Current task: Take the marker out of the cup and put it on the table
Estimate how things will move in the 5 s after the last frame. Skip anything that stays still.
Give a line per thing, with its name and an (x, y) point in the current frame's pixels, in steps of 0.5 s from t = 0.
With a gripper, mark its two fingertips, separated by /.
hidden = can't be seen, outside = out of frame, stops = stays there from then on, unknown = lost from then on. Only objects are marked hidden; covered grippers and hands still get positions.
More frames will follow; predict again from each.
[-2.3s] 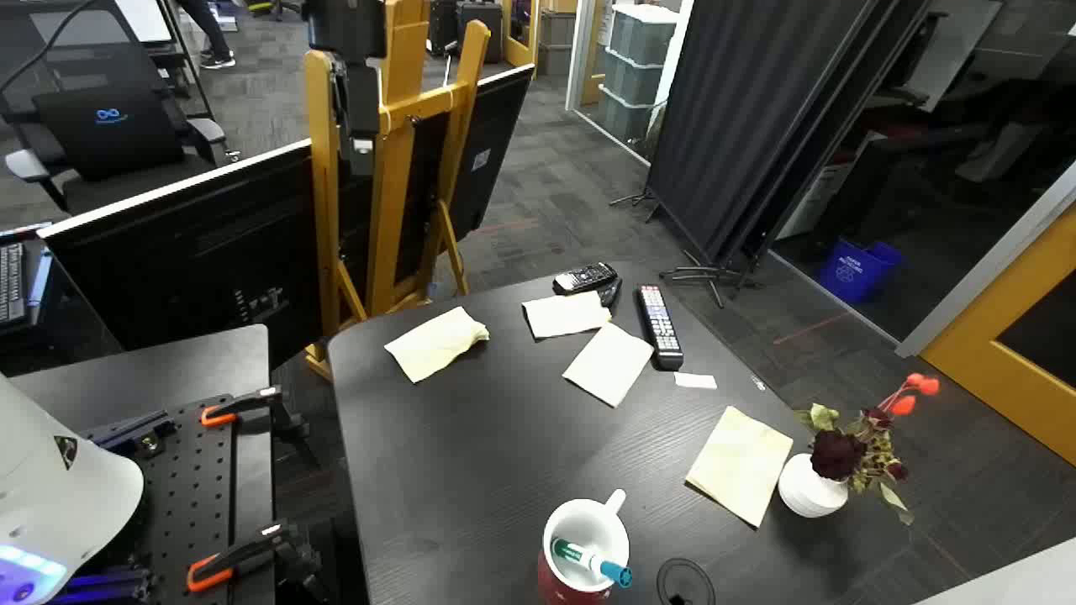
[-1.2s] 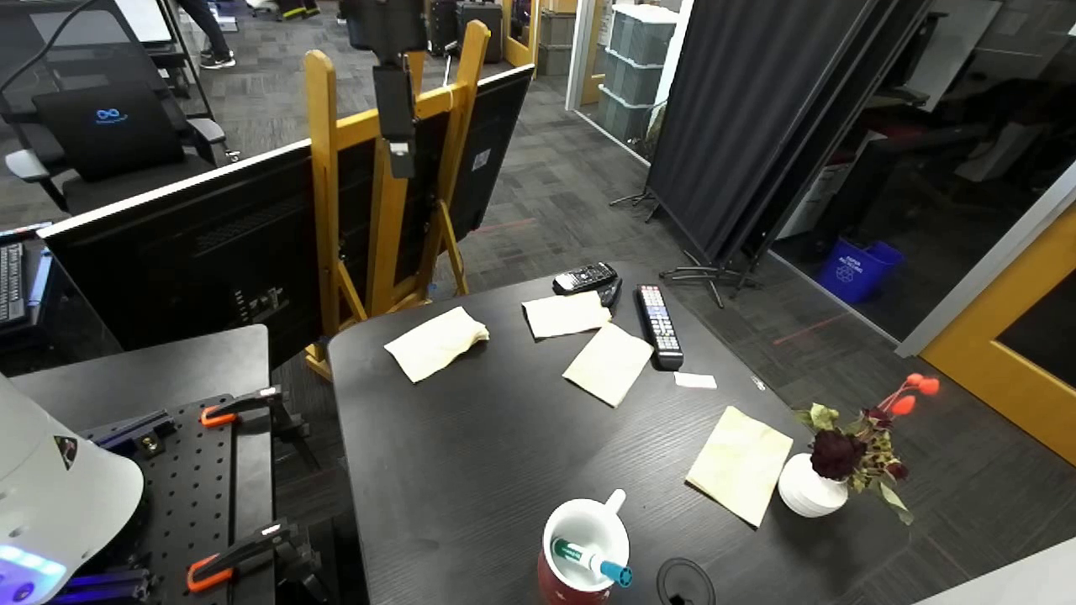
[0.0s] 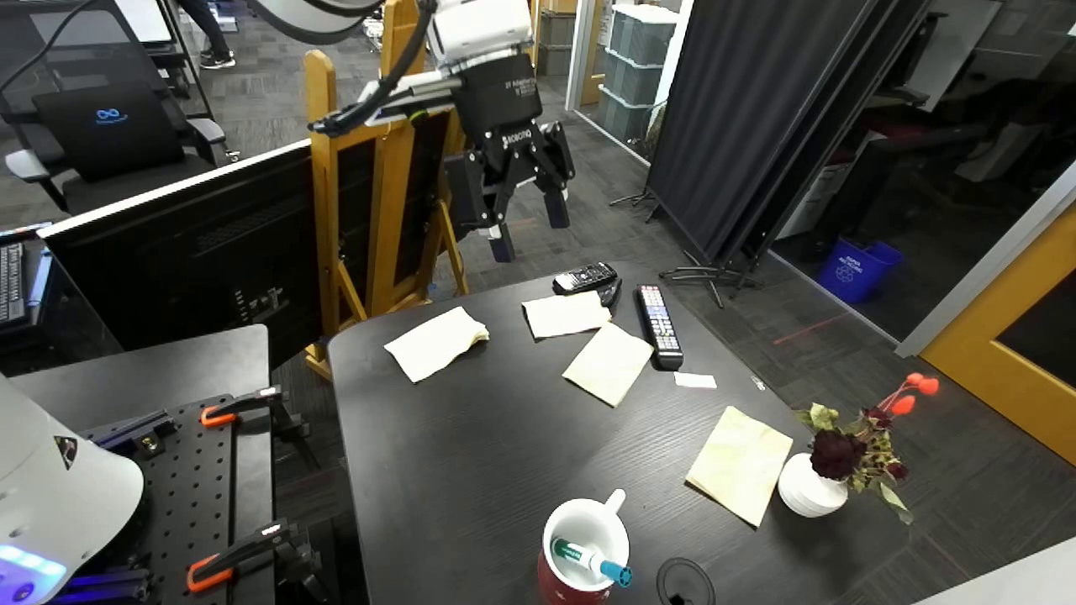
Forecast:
gripper: (512, 256)/(560, 224) (509, 325)/(572, 293) (517, 393)/(590, 360) (538, 460)/(612, 422) (538, 458)/(612, 420) (538, 477)/(613, 440) (533, 511)/(609, 474) (552, 545)/(618, 497) (557, 544)/(612, 497) (567, 546)/(603, 515) (563, 555)/(594, 530)

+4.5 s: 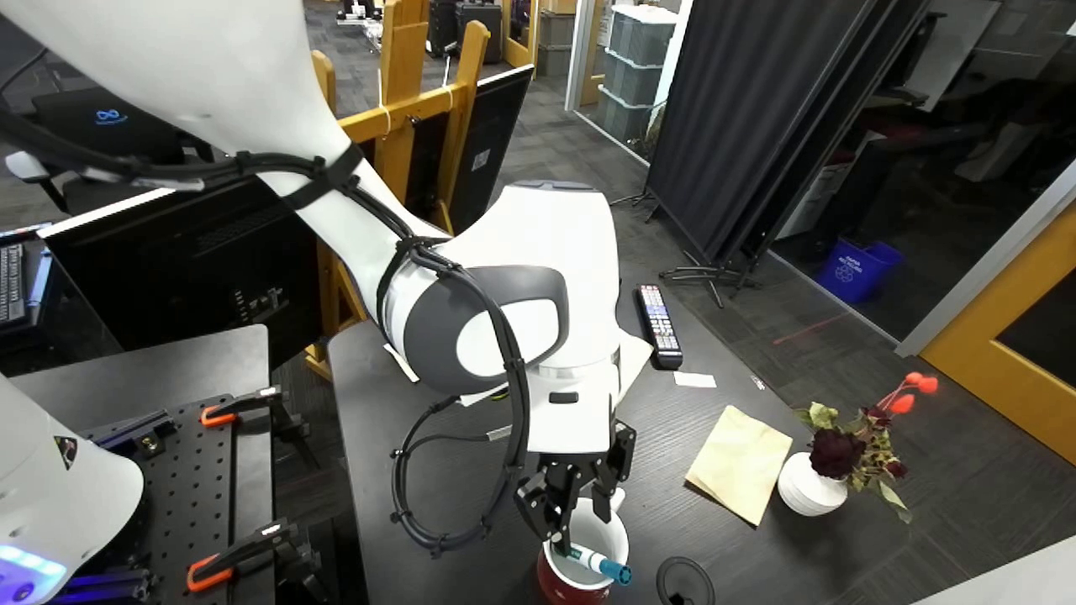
teal and white marker: (592, 561) (592, 561) (592, 561) (592, 561) (592, 561) (597, 566) (600, 568) (608, 556) (614, 526) (594, 459) (540, 380)
gripper: (567, 546)/(603, 515) (562, 556)/(593, 531) (565, 565)/(594, 542) (571, 562)/(599, 540) (579, 565)/(605, 544) (590, 580)/(615, 557) (601, 580)/(613, 569) (613, 569)/(625, 558) (624, 554)/(636, 540) (613, 481)/(624, 466) (543, 374)/(549, 362)

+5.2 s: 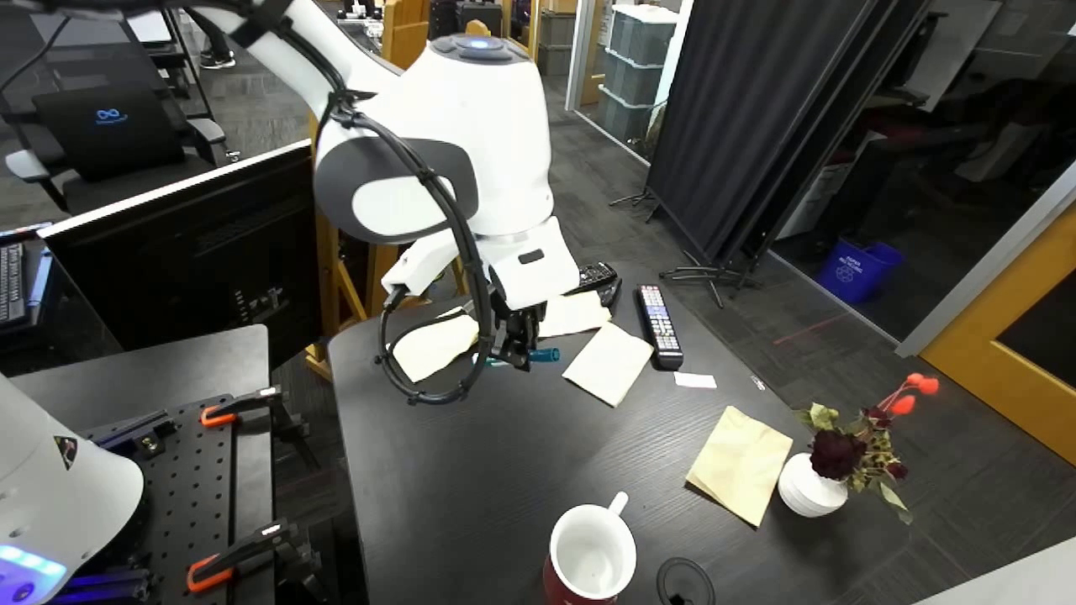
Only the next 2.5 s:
teal and white marker: (516, 358) (508, 394) (507, 420) (509, 441) (516, 450) (516, 450)
gripper: (526, 367)/(532, 355) (519, 403)/(524, 392) (515, 433)/(517, 422) (524, 446)/(523, 435) (528, 449)/(525, 428) (532, 451)/(524, 406)

